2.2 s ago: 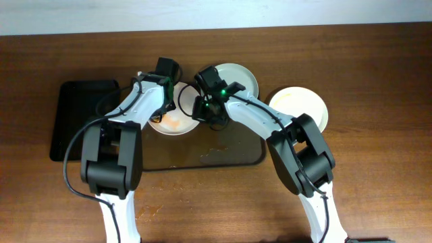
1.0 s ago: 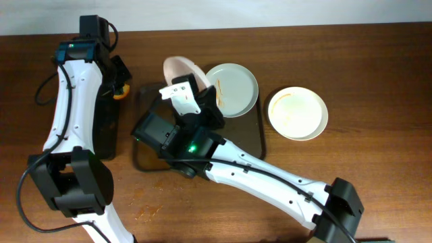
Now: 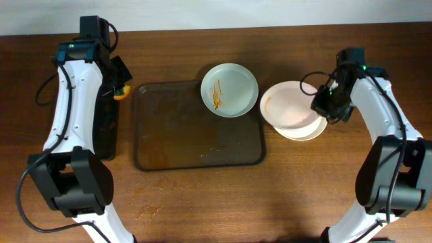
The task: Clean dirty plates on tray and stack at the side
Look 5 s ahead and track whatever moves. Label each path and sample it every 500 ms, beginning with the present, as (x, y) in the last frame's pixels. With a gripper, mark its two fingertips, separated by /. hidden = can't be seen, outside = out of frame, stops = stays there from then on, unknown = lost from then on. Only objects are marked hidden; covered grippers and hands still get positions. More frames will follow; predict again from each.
pinkish white plate: (290, 105) (294, 108) (298, 112) stops
pale green plate: (229, 90) (229, 90) (229, 90) (214, 103) (194, 119) (194, 119) (192, 111) (192, 111) (192, 117) (192, 119) (192, 115)
orange and green sponge: (121, 92) (120, 92) (120, 92) (119, 92) (119, 92) (123, 92) (142, 95) (181, 91) (179, 113) (192, 129) (187, 122)
robot's left gripper: (117, 86)/(117, 86) (117, 86)/(117, 86) (116, 86)/(116, 86) (115, 86)/(115, 86) (115, 86)/(115, 86) (118, 86)/(118, 86) (139, 87)/(139, 87) (184, 97)/(184, 97) (177, 107)/(177, 107) (191, 135)/(191, 135) (196, 134)/(196, 134)
robot's right gripper: (319, 113)/(319, 113) (321, 120)/(331, 125) (239, 99)/(252, 104) (220, 119)/(233, 123) (200, 144)/(214, 146) (209, 109)/(223, 108) (219, 117)/(219, 117) stops

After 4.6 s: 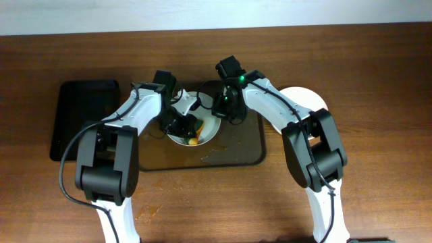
pale green plate: (192, 119) (192, 114) (191, 111) (188, 110) (188, 108) (205, 94) (232, 75) (274, 66) (304, 100) (293, 111) (293, 111)
orange and green sponge: (196, 132) (184, 119) (183, 104) (176, 96) (168, 93) (163, 94) (160, 93) (160, 93) (160, 92) (109, 92) (99, 120)
robot's left gripper: (195, 136)/(195, 136) (196, 133)/(196, 133) (183, 105)/(183, 105) (179, 113)/(179, 113) (168, 95)/(168, 95) (165, 95)/(165, 95) (160, 95)/(160, 95) (160, 95)/(160, 95) (160, 94)/(160, 94) (110, 86)/(110, 86) (85, 115)/(96, 112)
robot's right gripper: (219, 116)/(219, 116) (219, 116)/(219, 116) (218, 115)/(219, 115) (216, 113)/(216, 113) (204, 107)/(204, 107) (237, 88)/(237, 88) (241, 79)/(242, 79) (246, 75)/(246, 75) (339, 106)/(339, 106) (302, 101)/(322, 108) (291, 97)/(313, 102)

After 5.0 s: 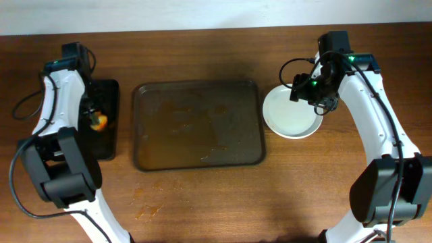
robot's left gripper: (85, 115)/(96, 112) (51, 91)/(87, 73) (57, 91)/(92, 73) (57, 91)/(93, 73) (58, 91)/(93, 73) (58, 91)/(93, 73) (61, 94)/(104, 85) (96, 148)/(136, 148) (102, 152)/(140, 155) stops
robot's right gripper: (291, 97)/(313, 102) (308, 84)/(337, 90) (323, 94)/(365, 99) (314, 133)/(354, 129) (301, 148)/(336, 144) stops

